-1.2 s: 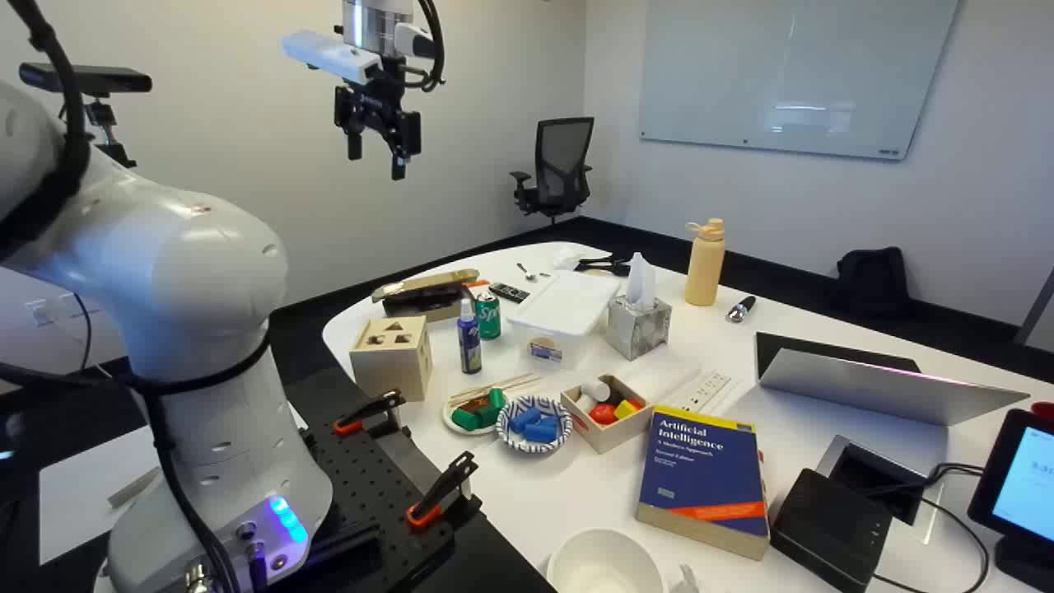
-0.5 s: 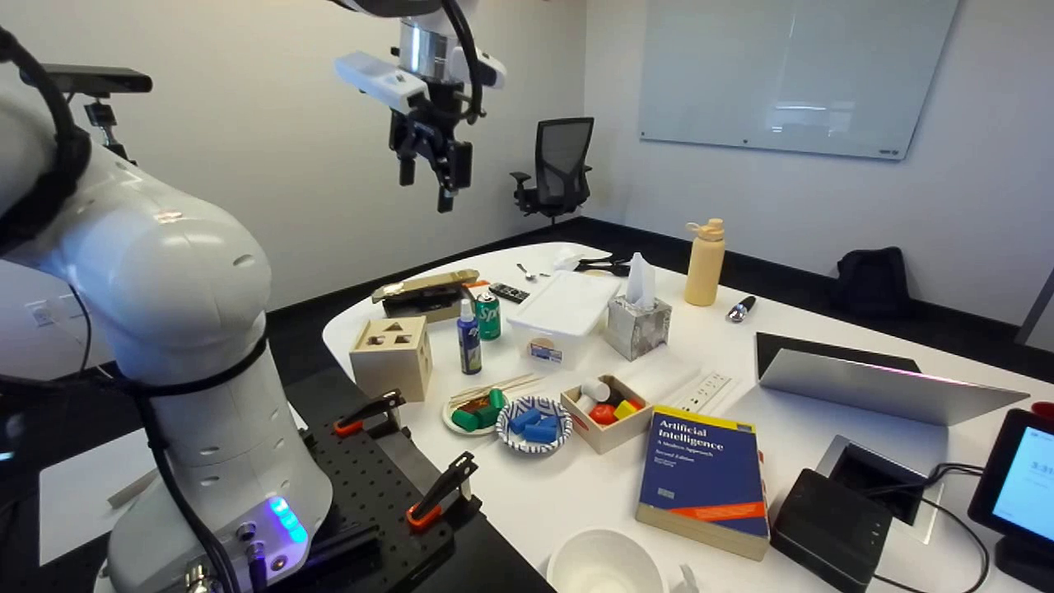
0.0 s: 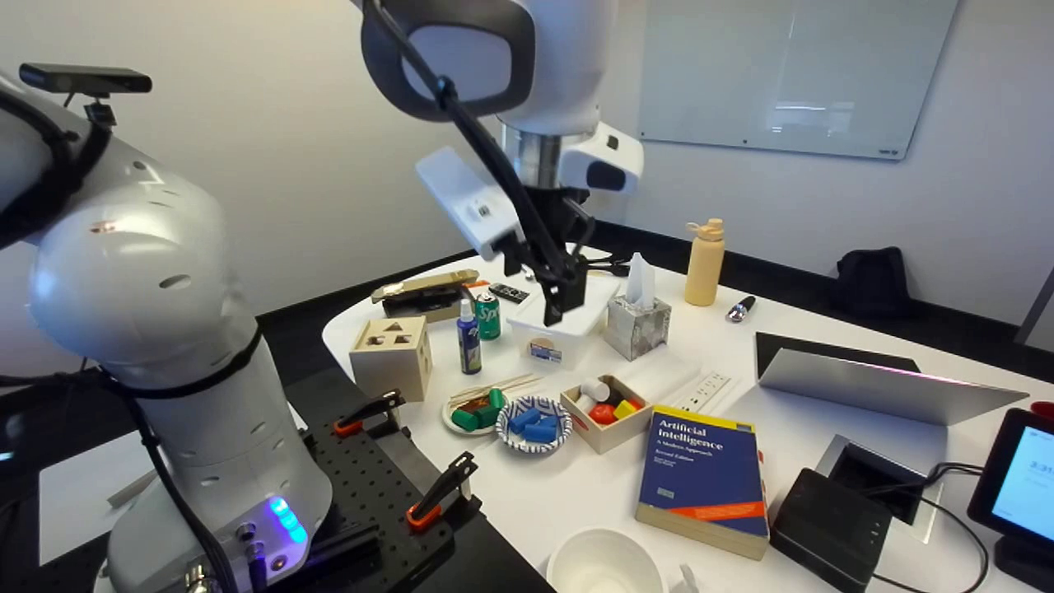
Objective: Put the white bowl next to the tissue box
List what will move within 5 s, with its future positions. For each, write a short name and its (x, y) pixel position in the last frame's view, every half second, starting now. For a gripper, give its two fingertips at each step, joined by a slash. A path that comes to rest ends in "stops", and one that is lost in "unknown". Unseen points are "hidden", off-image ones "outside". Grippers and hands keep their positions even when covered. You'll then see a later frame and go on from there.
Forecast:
white bowl: (604, 577) (604, 577) (604, 577) (604, 577) (604, 577) (610, 577) (641, 578) (671, 529) (702, 480) (731, 434) (724, 415)
gripper: (555, 321)/(517, 277) (630, 495)/(587, 425) (663, 537)/(624, 464) outside/(626, 546) outside outside outside (736, 587)/(732, 580) (768, 481)/(763, 475) (773, 482)/(769, 476) (768, 436)/(764, 432)

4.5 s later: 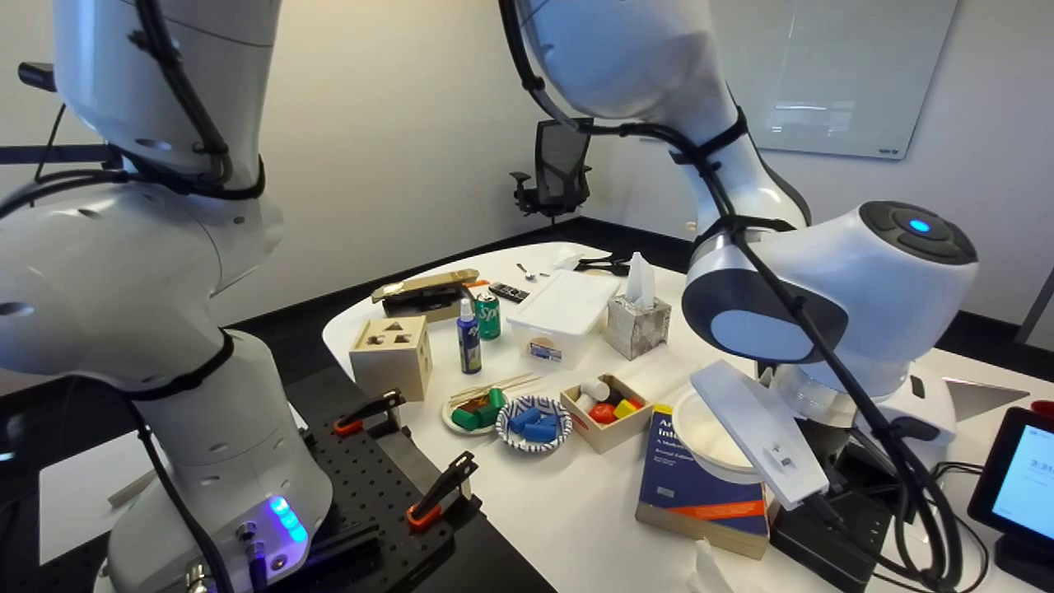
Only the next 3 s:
white bowl: (731, 435) (725, 416) (718, 397) (711, 380) (700, 367) (686, 353) (679, 353)
gripper: (772, 483)/(767, 478) (770, 438)/(766, 434) (752, 419)/(748, 416) (739, 407)/(735, 404) (726, 390)/(723, 388) (714, 371)/(710, 367) (722, 373)/(698, 356)

